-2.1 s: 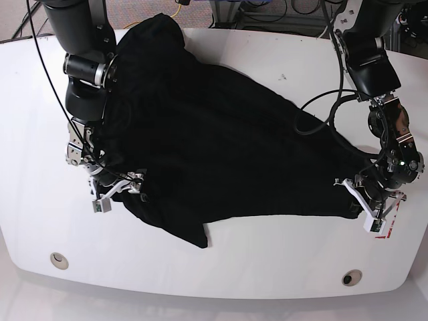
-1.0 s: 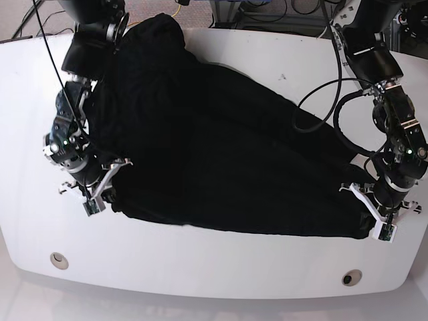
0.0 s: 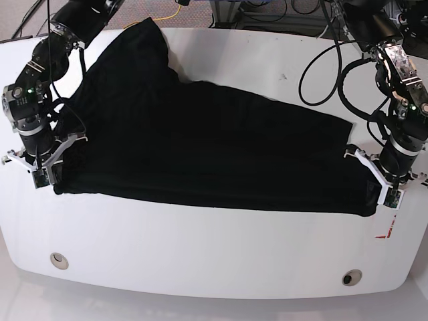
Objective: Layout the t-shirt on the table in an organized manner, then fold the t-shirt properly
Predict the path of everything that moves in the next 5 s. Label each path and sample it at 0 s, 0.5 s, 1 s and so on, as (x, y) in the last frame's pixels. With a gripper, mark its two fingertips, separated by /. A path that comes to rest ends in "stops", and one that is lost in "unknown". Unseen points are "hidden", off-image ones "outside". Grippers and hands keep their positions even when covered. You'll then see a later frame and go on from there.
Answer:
black t-shirt: (199, 136) (205, 159) (209, 173) (211, 172) (213, 162) stops
robot's left gripper: (373, 208)/(371, 207) (376, 243)/(374, 243) (369, 258)/(367, 258) (368, 249)/(361, 248) (396, 254)/(360, 250) (406, 235)/(370, 225) (379, 183)/(345, 170) (370, 152)/(337, 139) (370, 147)/(337, 134) (382, 148)/(348, 140) (379, 146)/(345, 138)
robot's right gripper: (52, 183)/(50, 183) (59, 205)/(57, 205) (71, 226)/(70, 226) (94, 229)/(79, 230) (116, 243)/(80, 251) (113, 182)/(77, 197) (109, 154)/(71, 160) (108, 131)/(72, 130) (127, 117)/(94, 115) (130, 122)/(100, 120) (121, 120)/(112, 119)

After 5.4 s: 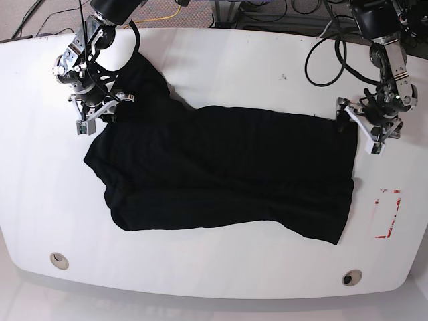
black t-shirt: (213, 162) (213, 162) (212, 158) (210, 156) (212, 169) (217, 191) (226, 221) (237, 253) (237, 284) (231, 298) (227, 300)
robot's left gripper: (367, 140)/(335, 132) (355, 140)/(334, 134) (345, 132)/(344, 132) (354, 138)/(353, 137) (380, 159)/(379, 159) (391, 219)/(390, 218) (393, 259)/(392, 258) (405, 317)/(403, 317) outside outside outside
robot's right gripper: (121, 120)/(112, 119) (120, 120)/(112, 119) (111, 115)/(107, 114) (94, 118)/(91, 118) (81, 124)/(78, 125) (66, 168)/(63, 169) (62, 219)/(59, 219) (51, 268)/(48, 268) outside outside outside

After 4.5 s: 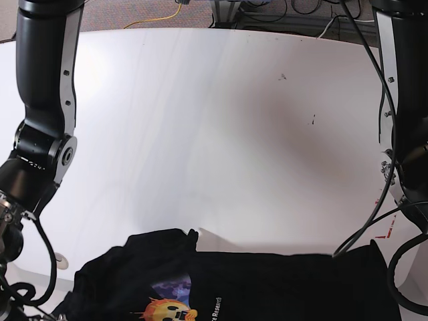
black t-shirt: (231, 298) (227, 300) (223, 259) (213, 216) (212, 187) (217, 168) (223, 148) (224, 149) (221, 159) (218, 165) (217, 166)
robot's left gripper: outside outside outside (386, 240)/(385, 239) (378, 154)/(377, 154) (377, 114)/(376, 114) (375, 93)/(374, 92) (376, 91)/(375, 91) (372, 121)/(371, 120) (369, 134)/(368, 133) (365, 146)/(360, 144)
robot's right gripper: outside outside (46, 278)/(43, 279) (74, 205)/(71, 206) (95, 150)/(93, 151) (97, 127)/(94, 128) (102, 100)/(100, 101) (106, 97)/(103, 98) (106, 124)/(104, 125) (113, 139)/(110, 140) (116, 152)/(114, 152)

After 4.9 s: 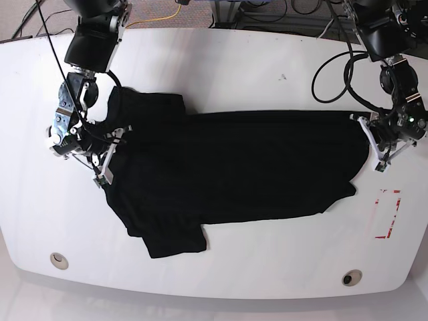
robot's left gripper: (367, 144)/(365, 143) (367, 148)/(356, 143) (382, 154)/(360, 145) (391, 169)/(367, 158) (393, 176)/(369, 164) (392, 171)/(368, 159) (392, 171)/(368, 158) (392, 171)/(368, 158) (391, 165)/(367, 152) stops
robot's right gripper: (115, 152)/(113, 153) (122, 149)/(113, 152) (122, 150)/(87, 163) (126, 121)/(90, 131) (134, 107)/(102, 113) (149, 106)/(119, 112) (144, 101)/(144, 101) (137, 116)/(135, 117) (151, 169)/(151, 169) (166, 197)/(166, 197) (170, 201)/(141, 208)

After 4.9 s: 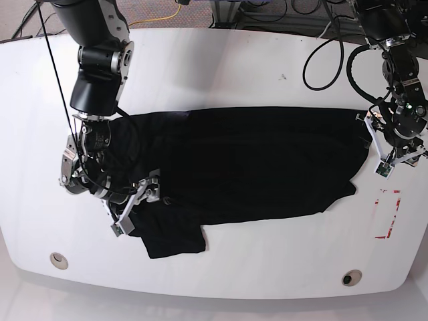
robot's left gripper: (390, 163)/(366, 150) (390, 163)/(366, 150) (388, 161)/(365, 149) (381, 153)/(365, 144) (386, 146)/(371, 138) (399, 138)/(383, 131) (389, 128)/(362, 118) (372, 124)/(345, 115) (365, 121)/(339, 112) (361, 124)/(337, 116) (353, 122)/(351, 121)
robot's right gripper: (175, 203)/(146, 209) (124, 163)/(94, 172) (120, 144)/(89, 156) (116, 141)/(85, 150) (113, 140)/(83, 145) (104, 140)/(101, 140) (106, 138)/(104, 138) (109, 137)/(107, 137) (109, 137)/(107, 137) (109, 137)/(107, 137) (109, 133)/(107, 134)

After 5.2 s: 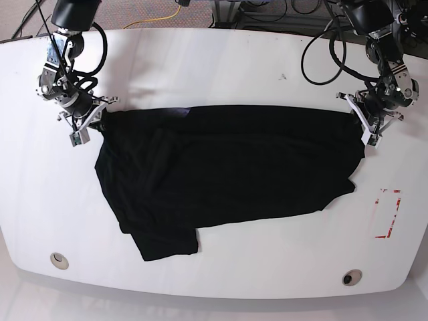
black t-shirt: (218, 170) (216, 147) (214, 125) (213, 112) (214, 113) (214, 116) (214, 119) stops
robot's left gripper: (354, 121)/(352, 120) (362, 97)/(360, 96) (364, 68)/(362, 67) (367, 67)/(364, 66) (388, 83)/(367, 70) (405, 104)/(380, 90) (413, 107)/(388, 94) (422, 152)/(395, 143) (384, 170)/(357, 163) (368, 161)/(343, 159) (369, 154)/(345, 155)
robot's right gripper: (109, 128)/(107, 128) (103, 105)/(101, 106) (93, 75)/(90, 76) (93, 71)/(90, 72) (94, 71)/(73, 77) (94, 80)/(70, 87) (91, 87)/(67, 93) (84, 97)/(60, 105) (89, 104)/(65, 111) (89, 103)/(65, 110) (93, 102)/(69, 109)

